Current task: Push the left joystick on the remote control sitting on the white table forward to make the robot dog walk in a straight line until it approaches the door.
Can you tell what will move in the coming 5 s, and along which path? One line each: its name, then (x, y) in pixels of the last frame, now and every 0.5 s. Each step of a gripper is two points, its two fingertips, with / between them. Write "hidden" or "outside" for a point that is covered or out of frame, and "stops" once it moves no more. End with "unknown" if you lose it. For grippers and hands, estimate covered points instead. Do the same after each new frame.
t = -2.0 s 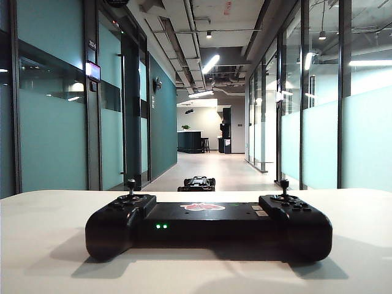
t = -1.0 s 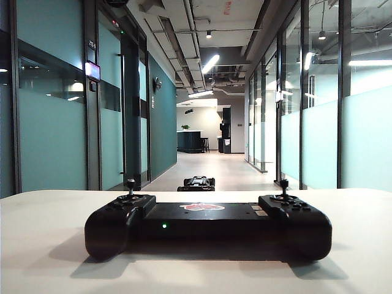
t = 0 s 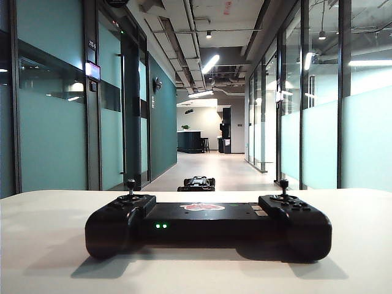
black remote control: (209, 225) (209, 225) (209, 225) (209, 225) (209, 225) (209, 225) (209, 223) (202, 220) (229, 225) stops
robot's left gripper: outside outside (91, 11)/(91, 11) (95, 5)/(95, 5) (98, 1)/(98, 1) (98, 1)/(98, 1) outside outside (106, 20)/(106, 20) (134, 128)/(134, 128) (162, 177)/(162, 177)
robot's right gripper: outside (341, 35)/(343, 36) (304, 89)/(306, 90) (267, 165)/(326, 170) (278, 205)/(338, 206) (265, 234)/(325, 234) (260, 245)/(319, 245) (272, 244)/(306, 243) (302, 251)/(342, 251) stops

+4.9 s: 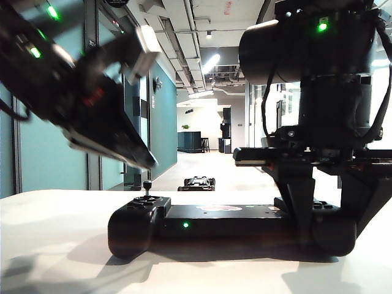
robot dog: (198, 185) (198, 185) (197, 185) (197, 185) (197, 185) (197, 185) (197, 185) (197, 185) (198, 184) (201, 180) (207, 176)
robot's left gripper: (158, 169)/(158, 169) (171, 188)/(171, 188) (160, 193)/(160, 193) (168, 193)/(168, 193) (173, 191)/(173, 191) (176, 157)/(176, 157) (164, 169)/(164, 169) (168, 195)/(168, 195) stops

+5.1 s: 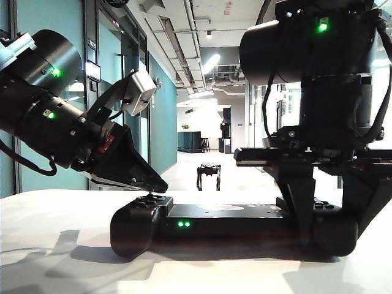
robot dog: (209, 175) (213, 170) (216, 166) stops
robot's left gripper: (170, 193)/(170, 193) (170, 193)/(170, 193) (170, 192)/(170, 192) (135, 31)/(135, 31) outside outside outside outside outside outside outside
robot's right gripper: (305, 252)/(346, 252) (305, 252)/(346, 252) (305, 252)/(347, 252) (304, 251)/(345, 251) (294, 254)/(353, 253) (293, 217)/(349, 216) (344, 141)/(346, 142) (318, 54)/(320, 54) (325, 67)/(327, 67) (319, 92)/(320, 92) (356, 105)/(357, 105)

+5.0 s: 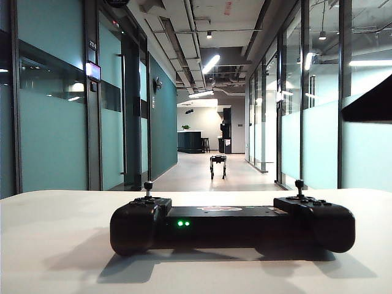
robot's right gripper: (354, 107)/(356, 107) (370, 76)/(372, 77) (371, 76)/(372, 76) (371, 76)/(372, 76) (371, 76)/(372, 76) (371, 76)/(372, 76) (371, 76)/(372, 76) (371, 76)/(372, 76) (371, 76)/(372, 76) (371, 76)/(372, 76) (373, 89)/(375, 90)

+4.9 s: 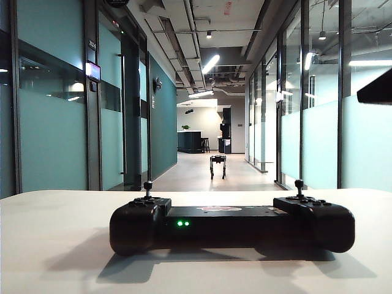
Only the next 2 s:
robot's right gripper: (373, 88)/(374, 88) outside outside outside outside

